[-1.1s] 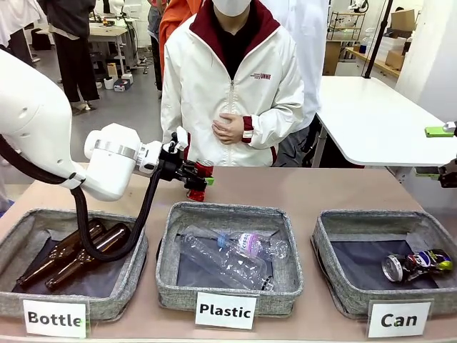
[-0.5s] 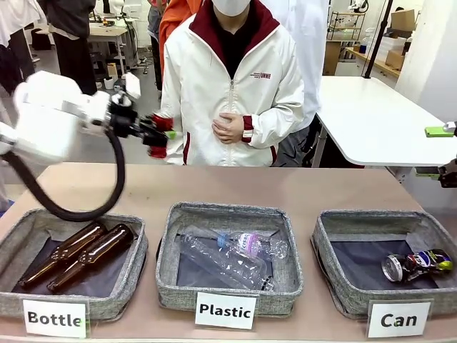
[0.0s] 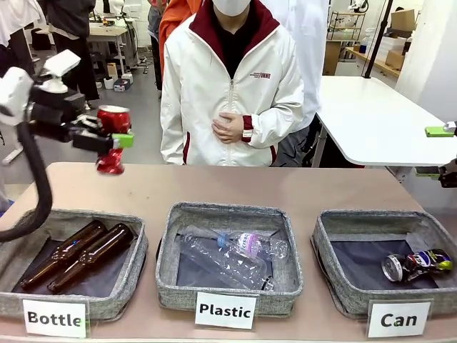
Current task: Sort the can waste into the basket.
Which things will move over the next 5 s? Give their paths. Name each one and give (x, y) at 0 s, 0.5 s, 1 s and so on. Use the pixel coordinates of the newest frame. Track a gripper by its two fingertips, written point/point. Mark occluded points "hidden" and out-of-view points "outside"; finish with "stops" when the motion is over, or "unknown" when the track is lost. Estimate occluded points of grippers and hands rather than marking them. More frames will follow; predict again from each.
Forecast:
crushed red can: (112, 140) (104, 156) (168, 158) (369, 201) (397, 214) (417, 224) (408, 222) (405, 240) (374, 279) (377, 278) (380, 278)
robot's left gripper: (138, 149)/(139, 148) (132, 161)/(134, 160) (209, 163)/(210, 162) (410, 207)/(408, 206) (448, 230)/(446, 229) (444, 236)/(442, 234) (440, 238)/(418, 216) (436, 235)/(411, 207) (419, 191)/(393, 169) (325, 159)/(304, 146) (180, 136)/(178, 143)
robot's right gripper: (415, 170)/(426, 132) (415, 170)/(425, 132) outside outside outside outside outside outside outside outside (426, 207)/(424, 175)

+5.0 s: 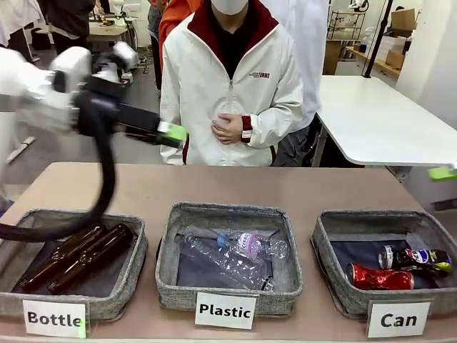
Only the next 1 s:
robot's left gripper: (180, 136)/(178, 143) (62, 155)/(75, 178) (67, 155)/(81, 177)
robot's right gripper: (426, 207)/(424, 175) (369, 188)/(380, 147) (367, 188)/(378, 147)

